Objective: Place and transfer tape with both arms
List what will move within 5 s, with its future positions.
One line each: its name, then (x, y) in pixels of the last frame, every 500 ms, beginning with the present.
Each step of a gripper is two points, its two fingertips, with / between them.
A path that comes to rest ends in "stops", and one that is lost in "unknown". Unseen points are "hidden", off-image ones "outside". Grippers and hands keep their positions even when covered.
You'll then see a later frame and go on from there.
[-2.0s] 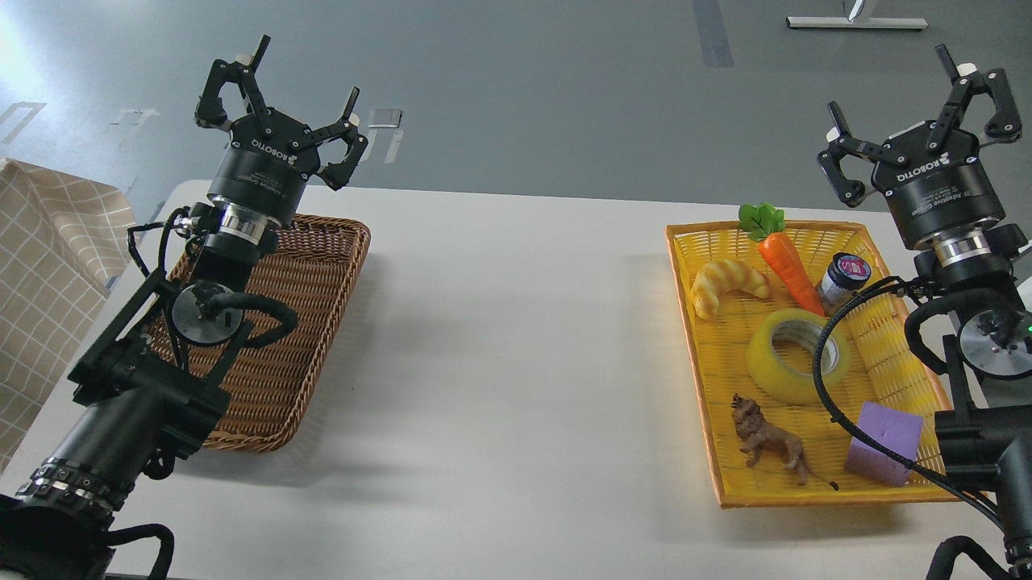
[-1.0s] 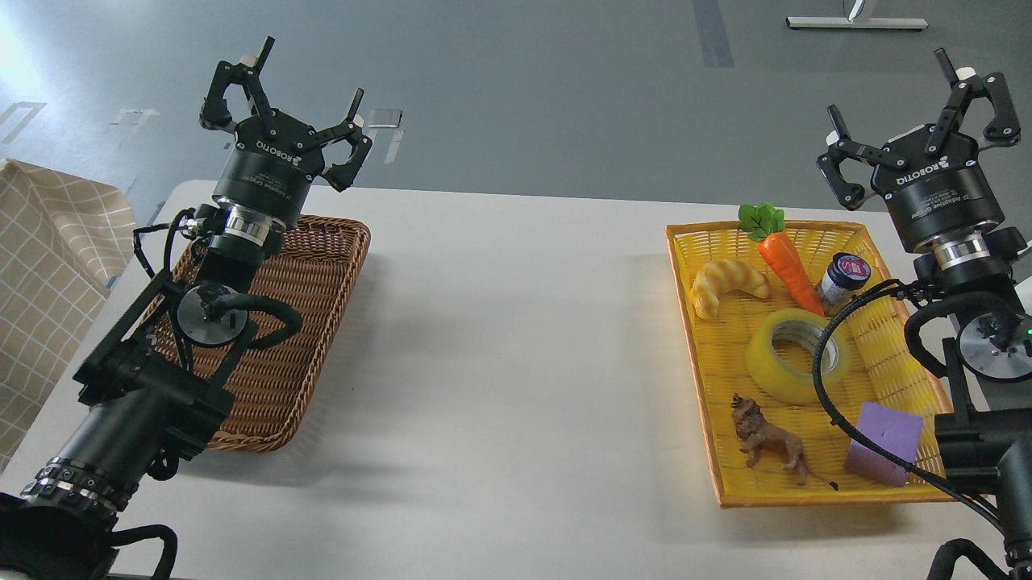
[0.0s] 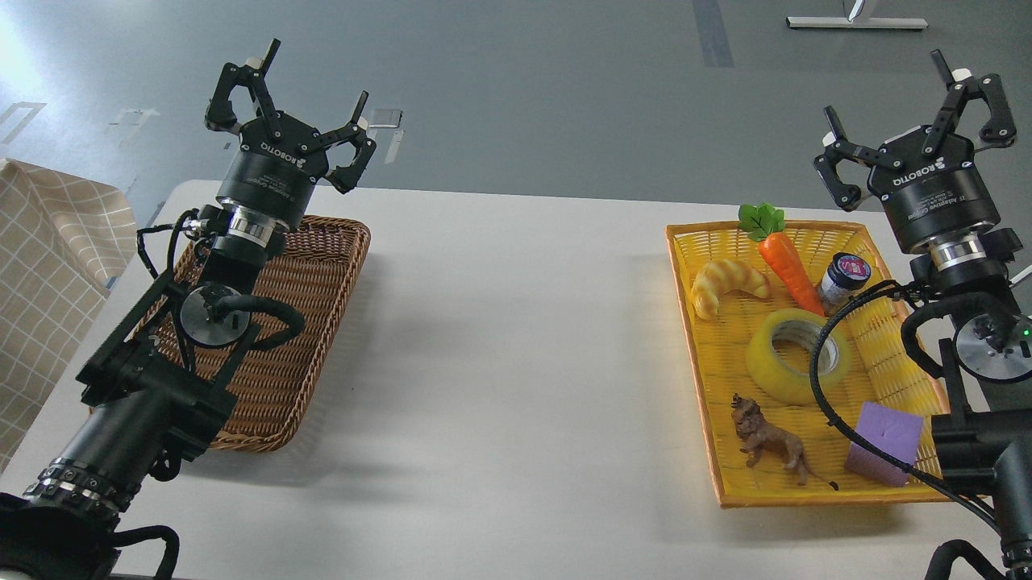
robot's right gripper: (938, 53)/(837, 103) (938, 52)/(838, 103) (938, 52)/(838, 102) (955, 52)/(858, 111) (983, 56)/(908, 133) (976, 84)/(957, 160) (965, 90)/(964, 162) (905, 165)/(951, 205) (839, 252)/(903, 259) (812, 305)/(876, 302) (799, 341)/(860, 334)

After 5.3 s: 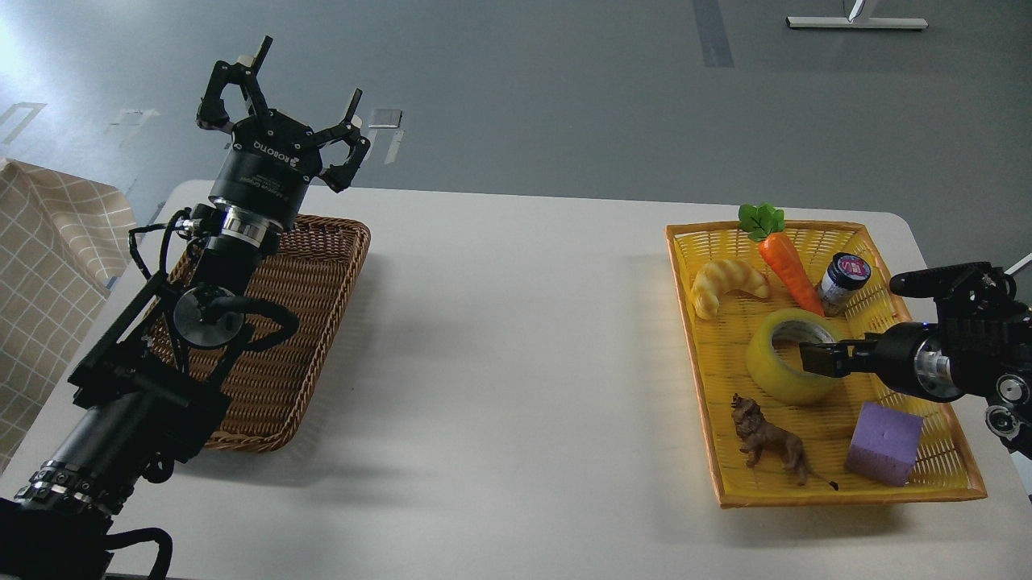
yellow tape roll: (797, 356) (797, 355) (798, 351) (730, 308) (657, 264) (587, 258) (545, 303) (528, 324) stops
robot's right gripper: (805, 351)/(856, 345) (818, 354)/(831, 353) (827, 344)/(827, 344) (833, 271)/(833, 271) (699, 188)/(699, 188) (600, 249)/(600, 249) (567, 289)/(567, 289) (548, 313)/(548, 313) (553, 315)/(556, 313) (559, 319)/(562, 317) (550, 316)/(554, 315)

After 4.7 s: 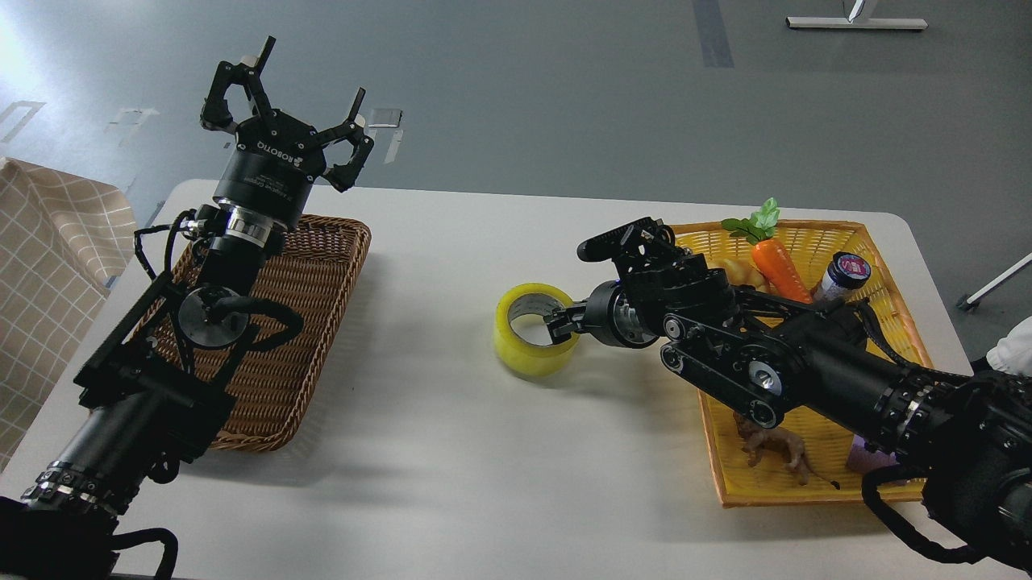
robot's left gripper: (270, 43)/(353, 89) (270, 43)/(353, 88) (270, 43)/(352, 88) (269, 41)/(352, 87) (269, 38)/(352, 85) (291, 27)/(368, 83) outside/(375, 58) (408, 6)/(426, 75) (516, 107)/(485, 136) (548, 237)/(495, 215) (541, 306)/(494, 266)
robot's right gripper: (558, 318)/(561, 317) (546, 317)/(555, 314) (539, 324)/(567, 313) (528, 326)/(580, 308) (522, 212)/(581, 208) outside/(727, 46) outside/(871, 5) outside/(970, 64) outside/(972, 111) outside/(974, 106) outside/(968, 119)

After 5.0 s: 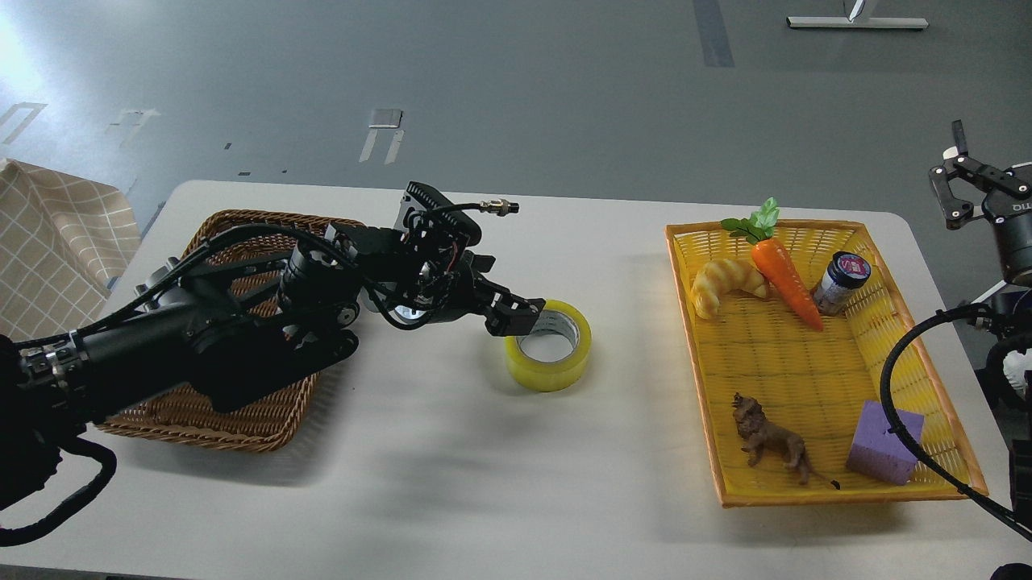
yellow tape roll: (548, 345) (548, 345) (548, 345) (548, 345) (541, 343) (526, 260) (427, 220) (272, 235) (236, 290) (221, 319) (232, 318)
robot's left gripper: (540, 309)/(494, 269) (545, 327)/(501, 291) (542, 329)/(501, 298) (548, 332)/(511, 309) (516, 329)/(516, 329) (519, 237)/(519, 237) (374, 172)/(374, 172) (239, 223)/(239, 223) (198, 304)/(198, 304) (205, 300)/(205, 300) (216, 299)/(216, 299)
robot's right gripper: outside/(968, 119) outside/(961, 131) outside/(953, 140) outside/(952, 140) outside/(948, 141) outside/(944, 143) outside/(946, 143) outside/(940, 147) outside/(936, 151) outside/(932, 157) outside/(928, 158)

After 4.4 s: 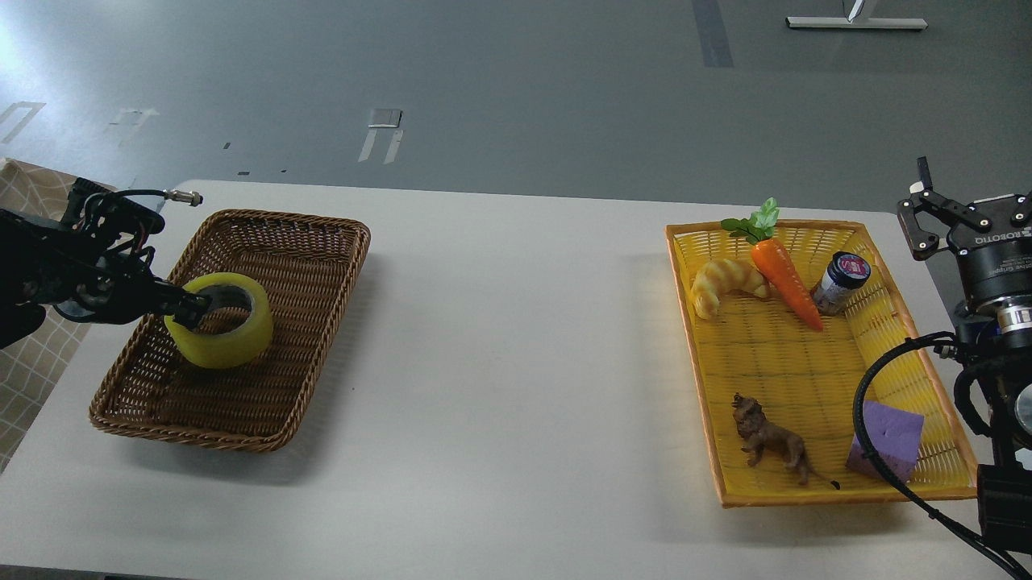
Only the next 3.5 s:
yellow tape roll: (219, 319) (230, 318) (240, 318) (248, 319) stops
robot's left gripper: (201, 301)/(201, 301) (219, 296)/(219, 296) (211, 310)/(211, 310) (236, 307)/(217, 304) (246, 300)/(201, 295) (228, 193)/(172, 209) outside outside
robot's right gripper: outside/(933, 156) outside/(928, 157) outside/(927, 160) outside/(928, 160) outside/(928, 160) outside/(931, 159) outside/(949, 106) outside/(906, 22)

